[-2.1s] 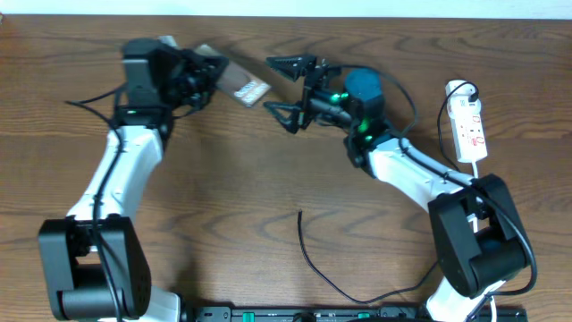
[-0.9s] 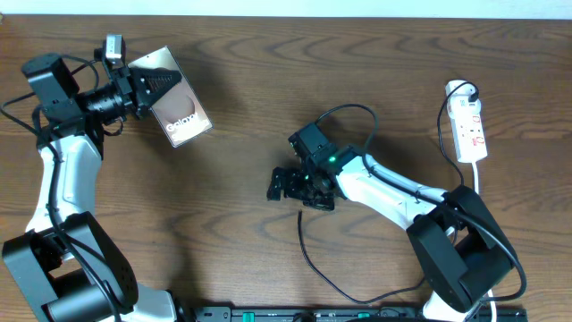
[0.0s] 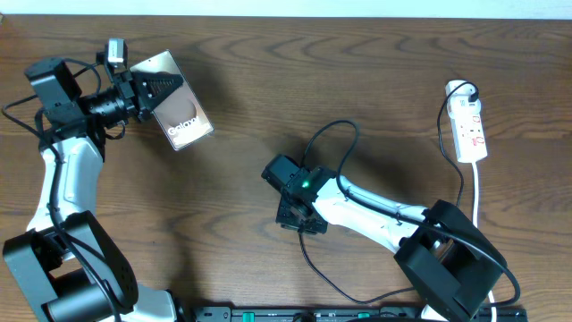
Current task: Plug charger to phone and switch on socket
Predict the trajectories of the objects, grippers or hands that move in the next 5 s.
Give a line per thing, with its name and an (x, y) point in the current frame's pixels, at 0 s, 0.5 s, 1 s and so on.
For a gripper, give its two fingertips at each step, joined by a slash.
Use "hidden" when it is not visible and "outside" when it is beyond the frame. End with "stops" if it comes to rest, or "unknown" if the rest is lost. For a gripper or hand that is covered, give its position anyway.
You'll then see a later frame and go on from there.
Galaxy smartphone: (172, 100) (172, 100) (172, 100) (172, 100) (172, 100) (171, 97) (169, 92) (176, 89) (192, 89) (194, 89) (197, 90)
black charging cable: (423, 280) (423, 280) (420, 276) (412, 263) (403, 250) (391, 241) (376, 234) (367, 229) (365, 227) stops
robot's left gripper: (181, 81)/(181, 80) (181, 81)/(181, 80) (181, 81)/(181, 80) (181, 81)/(181, 80) (181, 81)/(180, 80) (180, 80)/(180, 80) (177, 76)/(178, 75) (191, 68)/(191, 68) (202, 70)/(202, 70) stops
robot's right gripper: (290, 222)/(301, 225) (297, 223)/(298, 223) (297, 222)/(302, 224) (300, 223)/(300, 223) (256, 174)/(256, 174) (248, 165)/(248, 165) (228, 171)/(228, 171) (225, 158)/(225, 158) stops

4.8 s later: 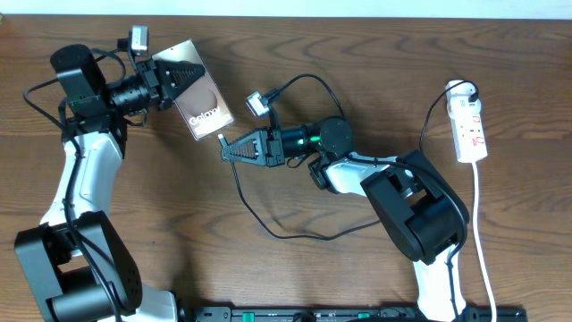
Galaxy smartphone: (194, 89) (201, 90) (201, 90) (202, 90) (202, 90) (200, 90) (199, 88) (202, 91) (199, 94) (162, 94) (162, 96)
black charging cable: (365, 225) (365, 225) (365, 225) (365, 225) (365, 225) (364, 225) (364, 224) (364, 224) (363, 224) (348, 215) (347, 215)
robot's left gripper: (202, 70)/(202, 70) (211, 72)/(211, 71) (211, 71)/(211, 71) (211, 71)/(211, 71) (211, 71)/(211, 71) (210, 71)/(210, 70) (209, 69)/(209, 68) (212, 72)/(213, 72) (209, 75)/(209, 75) (170, 74)/(170, 73) (170, 75)/(170, 74)
robot's right gripper: (224, 154)/(224, 154) (224, 154)/(224, 154) (227, 153)/(227, 153) (229, 151)/(229, 151) (230, 150)/(230, 150) (227, 148)/(227, 148) (226, 144)/(226, 144) (227, 137)/(226, 136) (228, 133)/(229, 135) (266, 110)/(272, 122) (289, 137)/(314, 153)

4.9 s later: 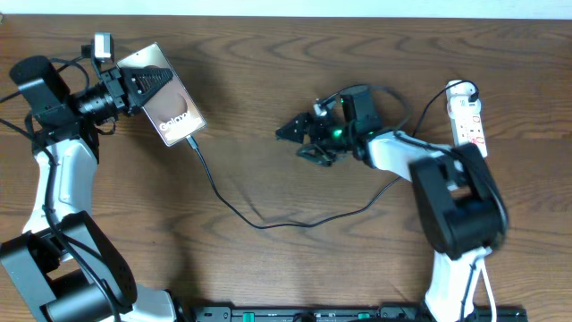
Galaxy smartphone: (162, 95) (165, 102) (209, 143) (215, 161) (221, 178) (225, 192) (225, 192) (225, 193) (225, 194) (228, 196) (231, 197)
black charging cable: (348, 215) (343, 216) (375, 244) (378, 256) (380, 268) (382, 277) (382, 277) (382, 277) (382, 277) (385, 279) (388, 280)
robot's left gripper: (170, 75)/(170, 74) (176, 86)/(176, 85) (213, 127)/(214, 126) (225, 165)/(226, 164) (228, 175)/(229, 174) (228, 186)/(230, 185) (228, 186)/(230, 185) (228, 187)/(230, 185) (227, 188)/(231, 185) stops
robot's right gripper: (280, 135)/(301, 153) (340, 128)/(380, 142) (358, 139)/(401, 156) (354, 141)/(398, 156) stops

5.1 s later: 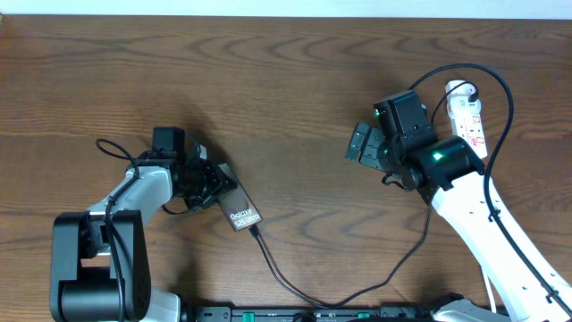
robot's left gripper: (226, 193)/(235, 186) (225, 197)/(234, 189) (225, 200)/(234, 193) (224, 206)/(233, 198) (222, 208)/(232, 198) (220, 208)/(234, 196) (220, 208)/(234, 196) (219, 209)/(235, 195) (219, 209)/(235, 195) (219, 210)/(235, 196) (218, 214)/(235, 199)

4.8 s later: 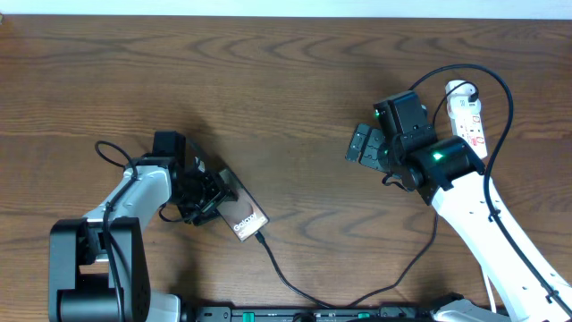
robot's left gripper: (218, 213)/(235, 199) (215, 216)/(240, 194) (210, 205)/(239, 185) (185, 140)/(222, 136) (171, 139)/(211, 135) (173, 139)/(212, 134) (175, 139)/(214, 133) (178, 140)/(216, 132) (182, 142)/(219, 133) stops
robot's right gripper: (354, 143)/(397, 158) (354, 143)/(398, 158) (355, 143)/(399, 158) (356, 141)/(398, 156) (413, 120)/(457, 141) (527, 81)/(568, 101) (497, 92)/(519, 103) (475, 99)/(496, 109) (474, 99)/(495, 109) (459, 101)/(484, 108) (455, 101)/(483, 109)

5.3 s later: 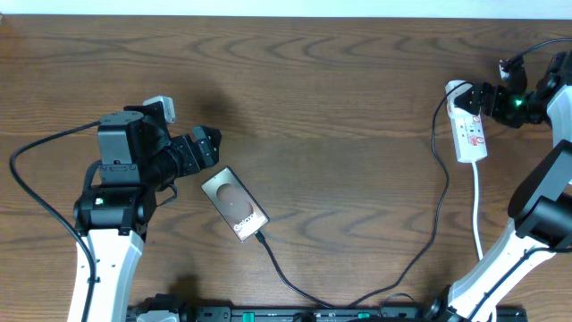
robot's right gripper: (456, 101)/(485, 111) (451, 107)/(478, 117) (446, 104)/(473, 114) (446, 104)/(474, 114) (447, 104)/(475, 114) (449, 107)/(477, 117) (449, 107)/(476, 118) (447, 104)/(474, 115) (446, 105)/(473, 117) (446, 107)/(472, 120) (470, 114)/(501, 134)

